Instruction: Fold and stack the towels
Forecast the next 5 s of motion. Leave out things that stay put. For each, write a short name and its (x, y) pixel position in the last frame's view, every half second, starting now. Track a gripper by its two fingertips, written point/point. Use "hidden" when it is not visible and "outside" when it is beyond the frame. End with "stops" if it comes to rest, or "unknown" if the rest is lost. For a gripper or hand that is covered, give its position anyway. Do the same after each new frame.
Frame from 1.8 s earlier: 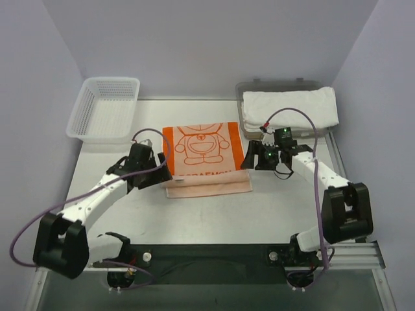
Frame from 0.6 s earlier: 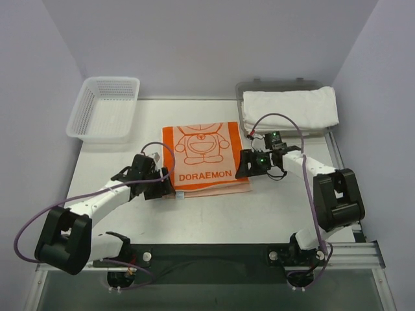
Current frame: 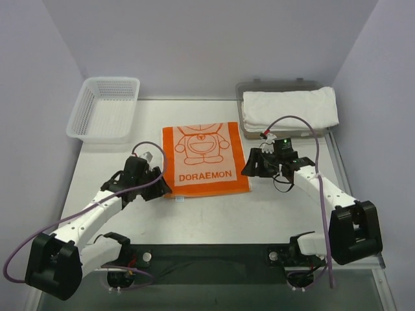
orange Doraemon towel: (205, 160) (205, 161) (205, 161) (205, 168) (208, 195) stops
robot's left gripper: (162, 194)/(172, 190) (176, 196)/(183, 194) (166, 197)/(176, 193) (173, 191)/(182, 189) (158, 219)/(172, 212) (146, 166)/(165, 162) (155, 156)/(170, 155) (158, 157)/(169, 157) (160, 157)/(170, 157) (160, 157)/(169, 157) (165, 157)/(167, 157)
robot's right gripper: (242, 173)/(249, 173) (241, 184)/(243, 184) (241, 179)/(243, 180) (233, 192)/(236, 192) (235, 223)/(242, 221) (241, 158)/(250, 157) (239, 151)/(248, 150) (239, 152)/(248, 151) (236, 148)/(245, 147) (236, 150)/(242, 149) (238, 151)/(239, 151)

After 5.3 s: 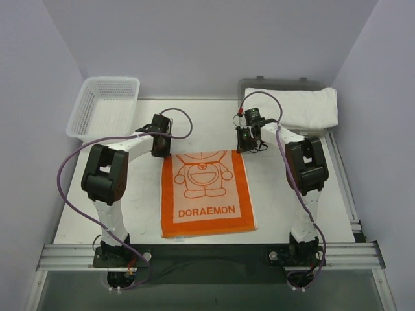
orange Doraemon towel: (207, 194) (204, 185) (202, 176) (202, 186) (203, 193) stops
robot's left gripper: (165, 157)/(165, 157) (163, 145)/(163, 145) (159, 141)/(159, 141) (157, 164)/(158, 164) (159, 188)/(159, 188) (158, 191)/(158, 191) (146, 196)/(161, 191) (160, 190)/(172, 188) (164, 212)/(169, 210) (160, 206)/(173, 201) (220, 189)/(239, 200)
robot's right gripper: (238, 151)/(238, 151) (237, 138)/(238, 138) (240, 135)/(241, 135) (244, 154)/(244, 154) (246, 176)/(246, 176) (245, 188)/(245, 188) (240, 199)/(248, 198) (238, 188)/(242, 187) (243, 209)/(246, 210) (244, 195)/(250, 195) (264, 183)/(279, 190)

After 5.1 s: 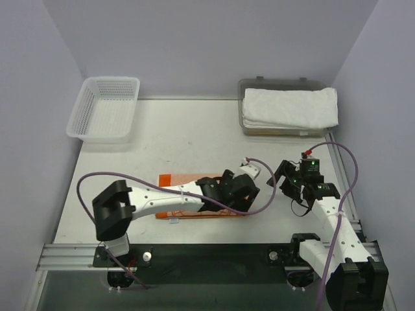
orange Doraemon towel: (202, 196) (202, 196) (206, 195) (204, 193) (203, 191) (202, 189) (211, 153) (219, 116) (261, 98) (279, 96) (283, 100)
robot's left gripper: (227, 191)/(246, 203) (239, 200)/(254, 211) (244, 206)/(244, 206) (234, 204)/(234, 204) (235, 191)/(235, 192) (236, 193)/(242, 196) (187, 155)/(208, 155) (137, 169)/(158, 165) (139, 174)/(160, 171) stops
robot's right gripper: (267, 183)/(282, 191) (273, 187)/(290, 197) (268, 189)/(284, 200) (246, 184)/(256, 196) (235, 184)/(244, 196) (231, 194)/(231, 194) (226, 157)/(227, 157) (232, 101)/(232, 101) (284, 81)/(285, 82) (303, 80)/(304, 80) (309, 91)/(312, 92)

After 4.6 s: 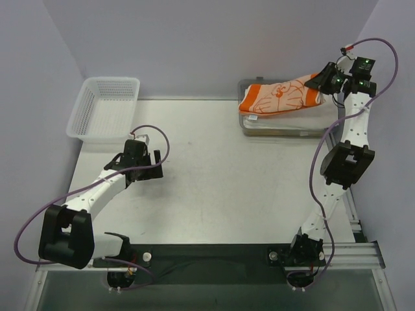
orange Doraemon towel: (282, 97) (283, 101) (285, 105) (285, 108) (285, 108) (285, 108) (285, 108) (285, 108) (286, 108) stops
robot's right gripper: (305, 82)/(306, 82) (311, 94)/(319, 95) (302, 98)/(318, 100) (284, 101)/(297, 105) (313, 102)/(326, 108) (315, 103)/(327, 108) (320, 99)/(332, 105) (315, 106)/(324, 111) (317, 105)/(318, 105) (318, 86)/(320, 87) (317, 101)/(329, 105)

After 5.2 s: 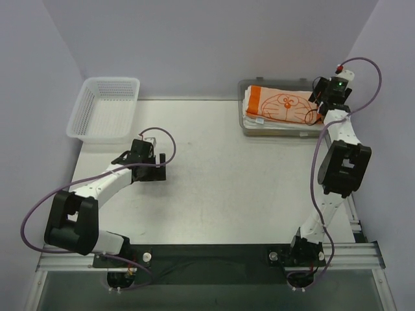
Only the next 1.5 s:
robot's left gripper: (144, 178)/(164, 177) (145, 176)/(165, 175) (142, 170)/(163, 169) (109, 157)/(135, 152)
robot's right gripper: (317, 96)/(331, 101) (313, 112)/(321, 118) (315, 104)/(329, 115) (326, 139)/(350, 152)

